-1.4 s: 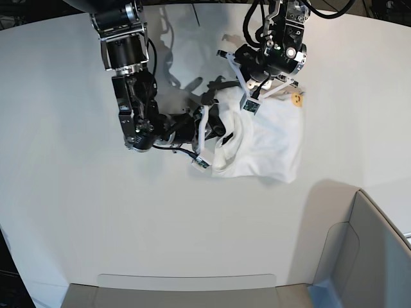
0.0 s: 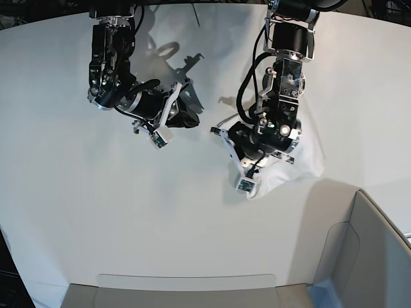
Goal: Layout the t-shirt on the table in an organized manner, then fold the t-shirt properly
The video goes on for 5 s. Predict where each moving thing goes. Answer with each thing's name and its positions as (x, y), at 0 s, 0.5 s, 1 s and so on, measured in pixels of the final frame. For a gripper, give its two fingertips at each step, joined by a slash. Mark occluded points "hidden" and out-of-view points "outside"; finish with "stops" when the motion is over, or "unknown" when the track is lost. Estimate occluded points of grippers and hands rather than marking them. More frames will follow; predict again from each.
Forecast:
white t-shirt: (274, 145) (274, 145) (274, 145) (281, 157) (292, 163) (303, 162) (309, 160) (309, 158) stops
robot's left gripper: (236, 156)/(236, 156) (248, 103)/(248, 103) (226, 114)/(226, 114) (224, 153)/(224, 153) (253, 173)/(253, 173) (263, 174)/(262, 174) (282, 179)/(282, 179) (320, 138)/(319, 138) (289, 144)/(289, 144) (291, 164)/(291, 164) (327, 125)/(327, 125)
robot's right gripper: (192, 125)/(192, 125) (180, 129)/(179, 129) (182, 127)/(181, 128) (163, 120)/(163, 120) (165, 116)/(164, 116) (162, 119)/(162, 120) (164, 123)/(163, 123) (160, 99)/(159, 100) (157, 97)/(157, 97) (154, 98)/(154, 99) (155, 94)/(154, 95)

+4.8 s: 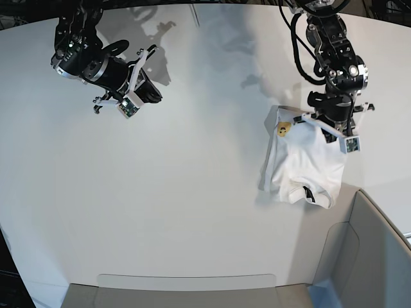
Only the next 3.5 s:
robot's left gripper: (320, 147)/(320, 147) (325, 84)/(324, 84) (319, 41)/(319, 41) (327, 5)/(327, 5) outside outside outside outside
robot's right gripper: (155, 100)/(154, 101) (164, 56)/(163, 57) (164, 21)/(164, 21) outside outside outside outside (83, 1)/(82, 1)

